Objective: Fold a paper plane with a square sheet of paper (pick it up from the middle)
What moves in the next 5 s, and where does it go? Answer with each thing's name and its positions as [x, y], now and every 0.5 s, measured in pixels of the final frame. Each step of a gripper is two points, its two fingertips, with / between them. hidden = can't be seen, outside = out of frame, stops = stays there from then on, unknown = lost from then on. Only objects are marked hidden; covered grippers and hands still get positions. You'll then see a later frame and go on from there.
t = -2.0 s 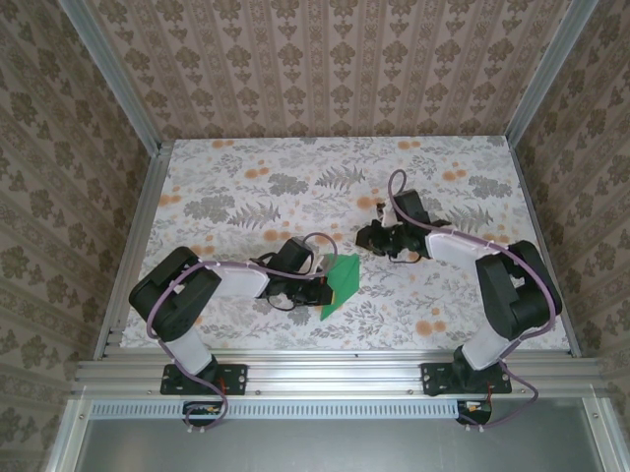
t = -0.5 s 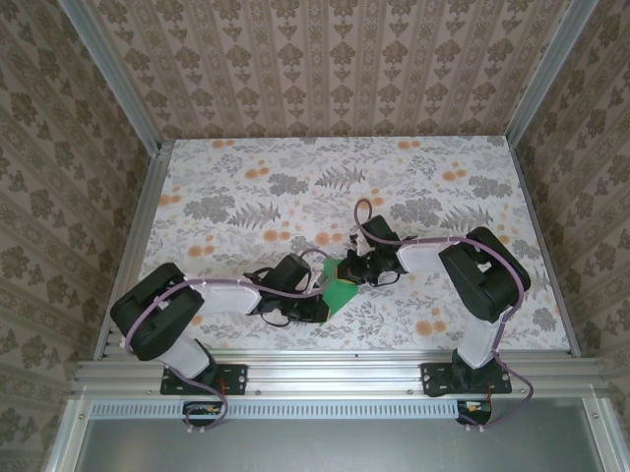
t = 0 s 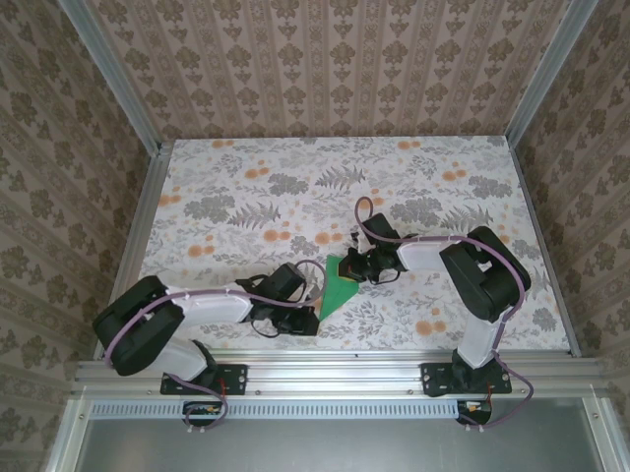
robot's left gripper: [315, 332]/[317, 332] [300, 286]/[306, 286] [330, 281]/[332, 281] [325, 291]/[325, 292] stops
robot's right gripper: [339, 275]/[340, 275] [345, 259]/[350, 261] [361, 280]/[372, 284] [355, 282]/[366, 287] [354, 283]/[364, 288] [350, 282]/[359, 286] [349, 281]/[358, 285] [348, 280]/[356, 285] [347, 281]/[355, 287] [341, 281]/[350, 287] [337, 281]/[344, 286]

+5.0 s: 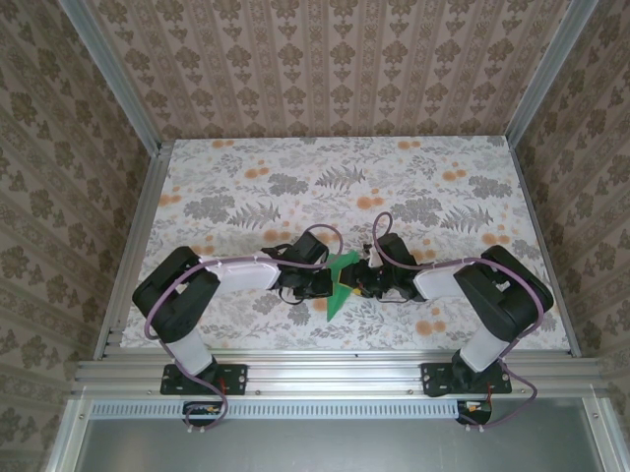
green folded paper: [341, 280] [340, 280] [340, 280] [342, 281] [347, 281] [352, 282] [345, 287] [335, 293] [339, 295] [340, 286] [339, 283]
robot's left gripper: [327, 293]/[329, 292] [327, 293]/[329, 293] [327, 293]/[329, 293] [324, 293]/[328, 292] [300, 275]/[310, 273] [274, 276]/[287, 273] [267, 278]/[281, 274] [279, 289]/[293, 286] [300, 291]/[315, 290] [304, 290]/[319, 289] [304, 288]/[319, 286]
robot's right gripper: [337, 281]/[344, 286] [337, 281]/[343, 286] [337, 281]/[340, 283] [339, 283]/[339, 283] [383, 248]/[383, 248] [369, 274]/[371, 273] [327, 293]/[348, 285] [346, 290]/[348, 291] [351, 301]/[353, 301] [350, 297]/[352, 298] [352, 282]/[358, 286]

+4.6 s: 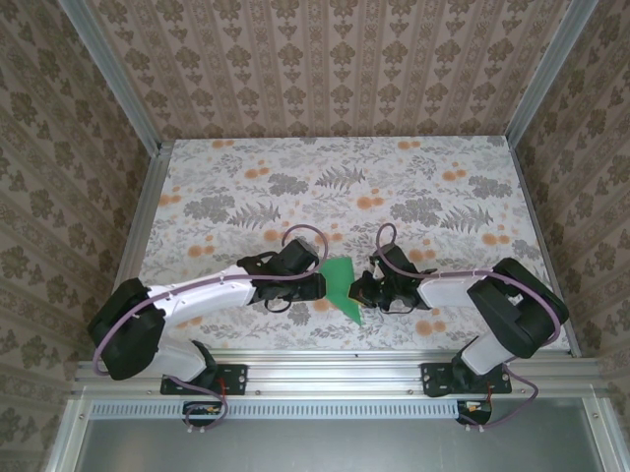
robot's left gripper: [305, 290]/[320, 289] [304, 287]/[319, 286] [304, 287]/[319, 285] [308, 291]/[325, 289] [317, 291]/[332, 287] [327, 286]/[337, 283] [336, 280]/[341, 278] stops
robot's right gripper: [349, 296]/[351, 297] [351, 278]/[356, 280] [348, 289]/[350, 289] [354, 290]/[355, 290] [352, 289]/[353, 289] [352, 288]/[353, 289] [351, 288]/[353, 289] [361, 282]/[370, 284] [350, 305]/[362, 297] [341, 304]/[352, 294] [344, 300]/[350, 294]

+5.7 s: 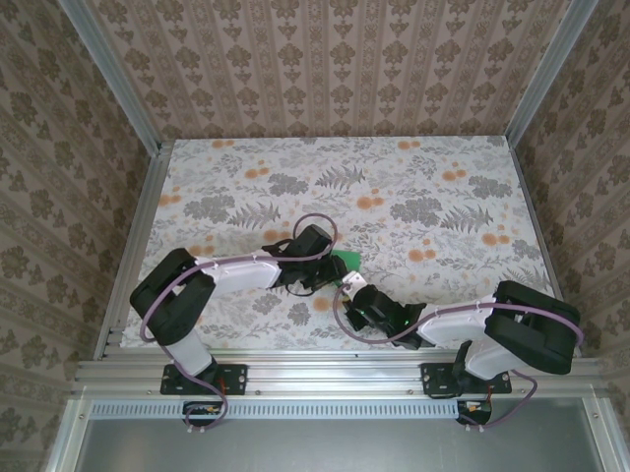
green folded paper: [345, 278] [340, 281] [337, 283] [336, 284] [336, 283] [338, 281] [339, 279] [338, 279] [335, 282] [332, 285] [330, 287]
robot's left gripper: [329, 280]/[342, 273] [323, 276]/[337, 269] [325, 278]/[326, 277] [322, 280]/[323, 280] [323, 280]/[323, 280] [324, 278]/[324, 278] [314, 278]/[329, 271] [304, 269]/[320, 262] [308, 276]/[324, 268] [310, 277]/[333, 266] [309, 280]/[329, 270]
robot's right gripper: [347, 298]/[347, 298] [343, 303]/[343, 303] [344, 306]/[348, 300] [340, 306]/[349, 295] [338, 310]/[346, 299] [343, 304]/[345, 302] [344, 301]/[344, 301] [340, 295]/[340, 295] [341, 293]/[341, 293] [342, 305]/[343, 305] [342, 310]/[343, 310]

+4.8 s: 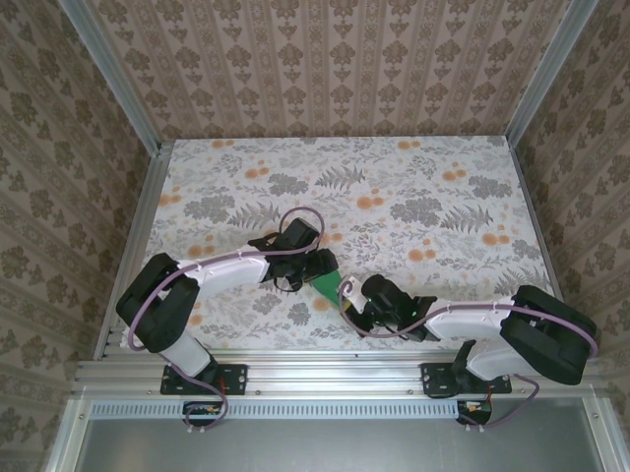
green folded paper: [330, 287] [331, 287] [331, 286] [332, 286] [331, 286] [332, 284] [335, 280] [342, 278] [342, 280] [327, 288] [325, 289]
robot's left gripper: [310, 278]/[331, 267] [313, 284]/[328, 276] [320, 284]/[321, 284] [321, 282]/[321, 282] [321, 281]/[321, 281] [314, 283]/[323, 278] [299, 274]/[315, 265] [317, 276]/[326, 271] [309, 274]/[332, 263] [303, 278]/[327, 265] [311, 286]/[323, 280]

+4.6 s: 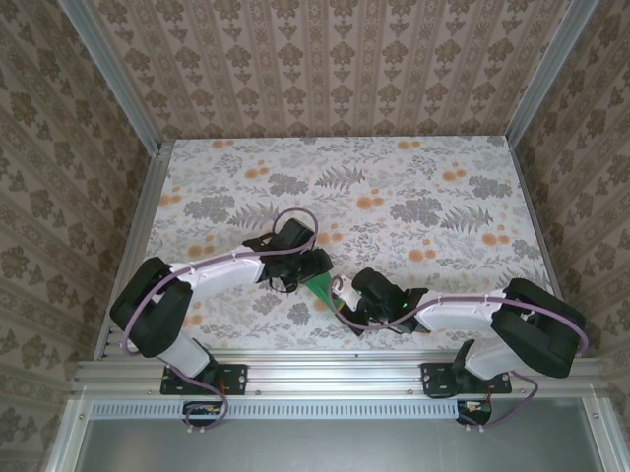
green folded paper: [324, 289] [326, 289] [327, 288] [327, 288] [327, 288] [331, 288] [334, 287] [334, 281] [341, 280] stops
robot's left gripper: [304, 280]/[326, 268] [313, 285]/[320, 281] [316, 284]/[316, 284] [317, 282]/[318, 282] [316, 283]/[317, 282] [314, 284]/[318, 282] [300, 274]/[316, 265] [302, 278]/[315, 272] [323, 280]/[332, 276] [329, 274]/[338, 271] [334, 271]/[343, 268]
robot's right gripper: [337, 313]/[337, 312] [341, 310]/[342, 309] [339, 312]/[343, 304] [335, 308]/[339, 301] [334, 305]/[337, 301] [332, 305]/[332, 305] [333, 300]/[333, 300] [336, 292]/[336, 292] stops

